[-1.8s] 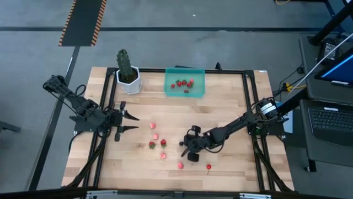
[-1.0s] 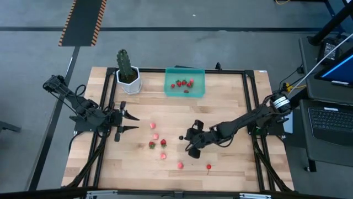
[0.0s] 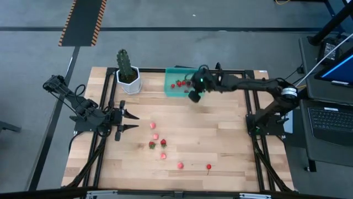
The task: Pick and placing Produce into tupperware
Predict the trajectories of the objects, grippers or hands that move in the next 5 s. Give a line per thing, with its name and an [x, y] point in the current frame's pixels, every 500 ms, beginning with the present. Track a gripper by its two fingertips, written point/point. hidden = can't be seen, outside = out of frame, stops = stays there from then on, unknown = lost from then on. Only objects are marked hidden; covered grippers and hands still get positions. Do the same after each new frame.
robot's right gripper: [192, 86]/[192, 86] [192, 80]/[192, 80] [191, 80]/[191, 80] [192, 81]/[192, 81] [192, 82]/[194, 79] [197, 79]/[198, 77] [205, 111]/[206, 108] [211, 136]/[212, 134] [211, 144]/[214, 141] [210, 153]/[216, 146] [209, 161]/[216, 156]

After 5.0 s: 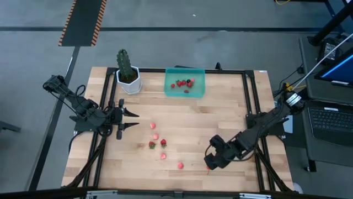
robot's right gripper: [209, 161]/[216, 156] [205, 167]/[213, 162] [204, 168]/[212, 163] [204, 168]/[213, 164] [205, 169]/[212, 166] [206, 169]/[211, 166] [208, 168]/[211, 165] [203, 164]/[207, 161] [195, 144]/[198, 140] [180, 101]/[182, 97] [180, 86]/[181, 82]

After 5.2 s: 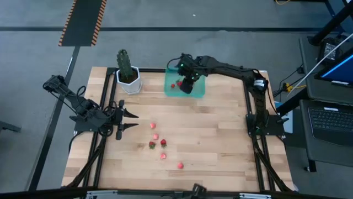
robot's left gripper: [139, 118]/[139, 124] [139, 113]/[139, 119] [138, 109]/[139, 115] [138, 109]/[139, 115] [138, 109]/[139, 115] [138, 109]/[139, 116] [138, 109]/[139, 115] [138, 109]/[139, 116] [139, 116]/[139, 122] [145, 121]/[144, 130] [148, 124]/[149, 132]
robot's right gripper: [185, 83]/[187, 80] [193, 82]/[195, 79] [194, 86]/[195, 83] [194, 90]/[194, 87] [193, 88]/[194, 85] [193, 89]/[195, 83] [193, 85]/[196, 79] [190, 96]/[192, 88] [182, 123]/[183, 115] [186, 145]/[185, 136] [183, 151]/[182, 142]

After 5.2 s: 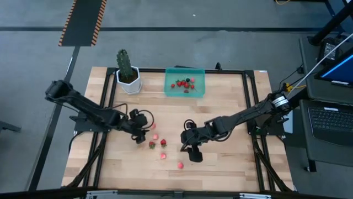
pink berry: [153, 125] [153, 125] [153, 125] [153, 125] [153, 125] [153, 125] [160, 108] [167, 90] [169, 80] hidden hidden
robot's left gripper: [148, 123]/[150, 130] [149, 123]/[151, 130] [153, 121]/[155, 128] [154, 119]/[156, 126] [154, 119]/[156, 126] [154, 121]/[155, 124] [158, 121]/[159, 123] [170, 98]/[171, 100] [170, 76]/[171, 78] [176, 80]/[177, 82] [173, 76]/[174, 78]
robot's right gripper: [183, 151]/[182, 142] [183, 151]/[182, 142] [183, 151]/[182, 142] [183, 151]/[182, 142] [183, 151]/[182, 142] [183, 151]/[182, 142] [187, 147]/[186, 138] [193, 130]/[192, 121] [197, 106]/[198, 96] [198, 106]/[199, 97] [201, 107]/[202, 98]

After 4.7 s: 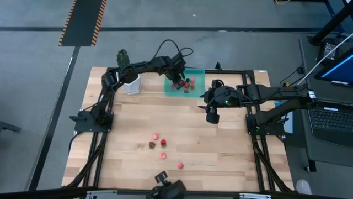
robot's left gripper: [177, 78]/[178, 80] [173, 76]/[174, 78] [172, 79]/[174, 81] [174, 78]/[176, 81] [176, 73]/[179, 77] [170, 80]/[171, 84] [167, 81]/[168, 86] [152, 103]/[153, 107] [152, 129]/[151, 135] [150, 133]/[149, 142] [147, 133]/[146, 142]
robot's right gripper: [199, 107]/[200, 97] [201, 107]/[202, 98] [201, 107]/[202, 98] [201, 107]/[202, 98] [201, 107]/[202, 98] [201, 107]/[203, 98] [201, 107]/[203, 99] [202, 111]/[204, 103] [200, 115]/[202, 108] stops

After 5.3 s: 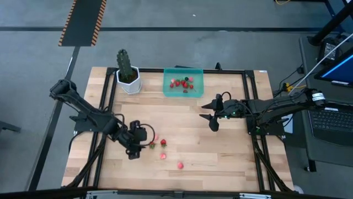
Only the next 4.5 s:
robot's left gripper: [146, 138]/[146, 147] [152, 140]/[152, 148] [157, 143]/[156, 151] [156, 143]/[155, 151] [156, 144]/[155, 150] [156, 143]/[155, 147] [156, 146]/[156, 146] [160, 142]/[160, 142] [170, 113]/[170, 113] [178, 83]/[178, 83]

